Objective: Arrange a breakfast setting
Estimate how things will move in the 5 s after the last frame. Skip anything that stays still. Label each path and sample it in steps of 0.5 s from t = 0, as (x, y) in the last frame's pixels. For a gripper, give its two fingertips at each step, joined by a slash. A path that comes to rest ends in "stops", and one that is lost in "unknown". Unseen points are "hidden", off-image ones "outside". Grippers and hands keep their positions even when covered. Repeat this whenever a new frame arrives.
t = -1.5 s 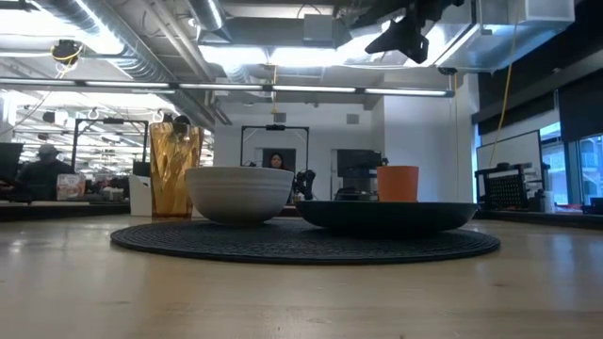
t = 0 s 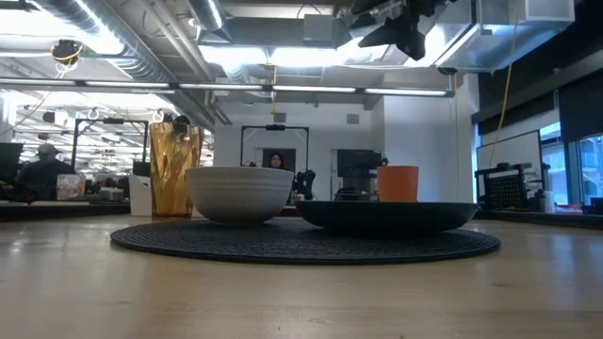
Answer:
slice of bread: hidden hidden hidden hidden hidden hidden hidden hidden (329, 52) (398, 162) hidden
robot's left gripper: outside outside outside outside outside outside outside outside outside outside (223, 42)/(231, 38)
robot's right gripper: (351, 15)/(358, 45) (351, 14)/(358, 45) (351, 14)/(358, 44) outside/(339, 7) outside outside outside outside (344, 41)/(344, 42) (423, 179)/(424, 180) (424, 185)/(433, 192)

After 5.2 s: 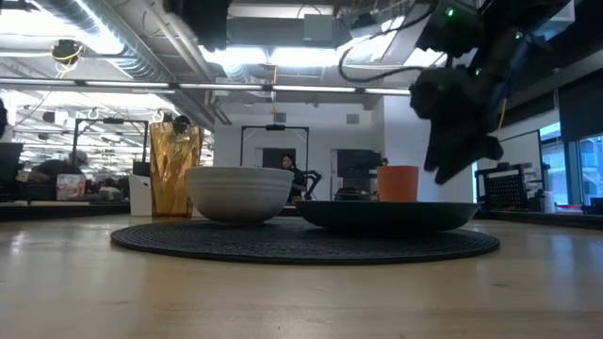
robot's left gripper: (214, 58)/(222, 55) (219, 86)/(230, 83) (219, 144)/(228, 143) (221, 154)/(231, 154) (241, 147)/(250, 146) (232, 150)/(237, 149) (218, 161)/(223, 160) (222, 173)/(226, 172) (226, 168)/(230, 167) (219, 168)/(223, 167) (242, 154)/(248, 154)
robot's right gripper: (424, 170)/(435, 181) (411, 76)/(416, 98) (394, 73)/(401, 93) (393, 77)/(401, 97) (395, 73)/(402, 94) (403, 76)/(408, 97) (408, 81)/(412, 102) (416, 75)/(415, 97) (421, 84)/(418, 104) (427, 91)/(424, 110) (429, 97)/(426, 115)

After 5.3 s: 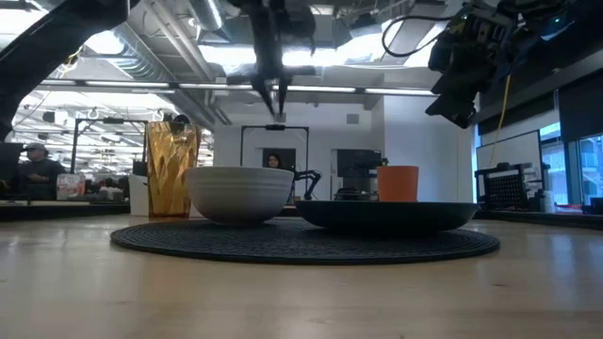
robot's left gripper: (273, 115)/(279, 114) (244, 129)/(245, 129) (247, 135)/(245, 135) (221, 153)/(223, 153) (221, 159)/(227, 160) (217, 159)/(227, 161) (212, 158)/(223, 162) (242, 161)/(254, 163) (236, 169)/(246, 171) (218, 167)/(225, 168) (225, 167)/(231, 168)
robot's right gripper: (431, 93)/(427, 111) (427, 104)/(428, 121) (421, 118)/(429, 134) (398, 91)/(403, 109) (399, 82)/(403, 100) (408, 85)/(411, 104) (409, 83)/(411, 102) (412, 83)/(413, 102) (420, 86)/(421, 106) (424, 91)/(424, 109) (424, 90)/(423, 108)

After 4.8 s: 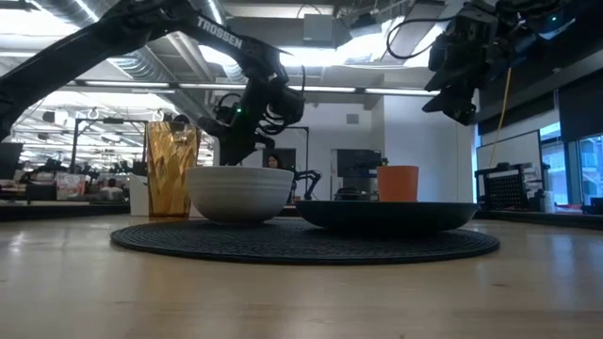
robot's left gripper: (219, 167)/(226, 168) (239, 167)/(246, 168) (264, 166)/(273, 168) (270, 157)/(281, 160) (248, 80)/(258, 80) (209, 55)/(217, 55) (199, 53)/(206, 54) stops
robot's right gripper: (424, 90)/(423, 109) (425, 88)/(423, 107) (425, 87)/(423, 106) (423, 81)/(421, 100) (380, 69)/(378, 89) (292, 94)/(298, 107) (242, 129)/(252, 141) (229, 161)/(239, 172) (219, 169)/(229, 181) (223, 173)/(233, 183) (233, 181)/(238, 185)

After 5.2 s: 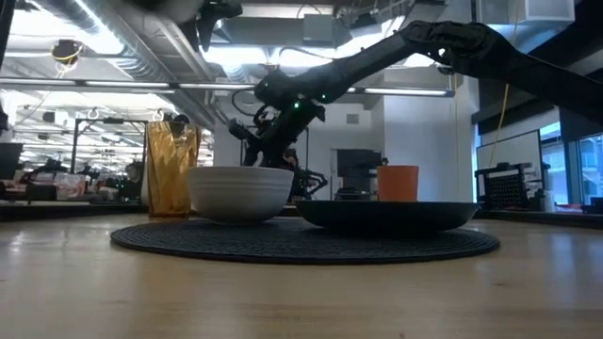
white container: (187, 192) (186, 196) (186, 196) (202, 195) (219, 195) (234, 197) stops
robot's left gripper: (199, 52)/(206, 53) (199, 52)/(206, 53) (199, 53)/(206, 54) (199, 53)/(207, 54) (200, 53)/(208, 54) (206, 66)/(213, 67) (249, 119)/(257, 117) (278, 149)/(287, 146) (257, 162)/(275, 158) (249, 187)/(268, 184) (244, 190)/(263, 187)
robot's right gripper: (239, 179)/(244, 182) (254, 179)/(260, 182) (221, 156)/(226, 160) (245, 179)/(250, 181) (256, 176)/(262, 178) (271, 167)/(277, 169) (325, 115)/(330, 117) (363, 73)/(367, 76) (378, 72)/(382, 75) (390, 79)/(393, 83) (390, 78)/(393, 81)

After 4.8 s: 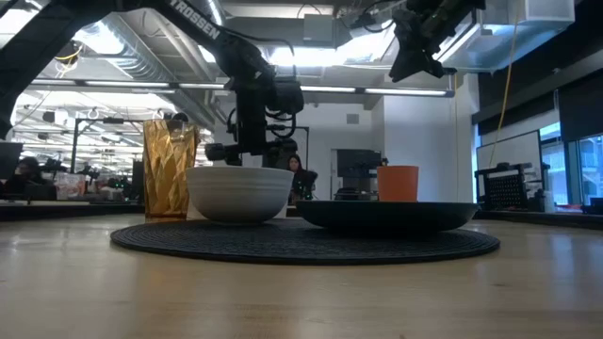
red apple: hidden hidden hidden hidden hidden hidden hidden (267, 163) (310, 134) hidden (254, 153)
white ribbed bowl: (239, 195) (239, 195) (239, 195) (239, 195) (239, 195) (239, 195) (239, 195) (239, 195) (238, 192) (233, 182) (227, 191)
white container: (236, 197) (234, 197) (234, 197) (236, 197) (234, 197) (250, 197) (263, 198) (263, 198) (263, 198) (261, 198) (250, 198)
robot's left gripper: (241, 189)/(260, 186) (241, 191)/(267, 188) (233, 197)/(268, 192) (230, 207)/(263, 204) (229, 191)/(256, 192) (259, 192)/(285, 191) (244, 197)/(273, 197) (248, 165)/(275, 168) (292, 154)/(315, 146) (240, 181)/(265, 183) (238, 170)/(261, 173)

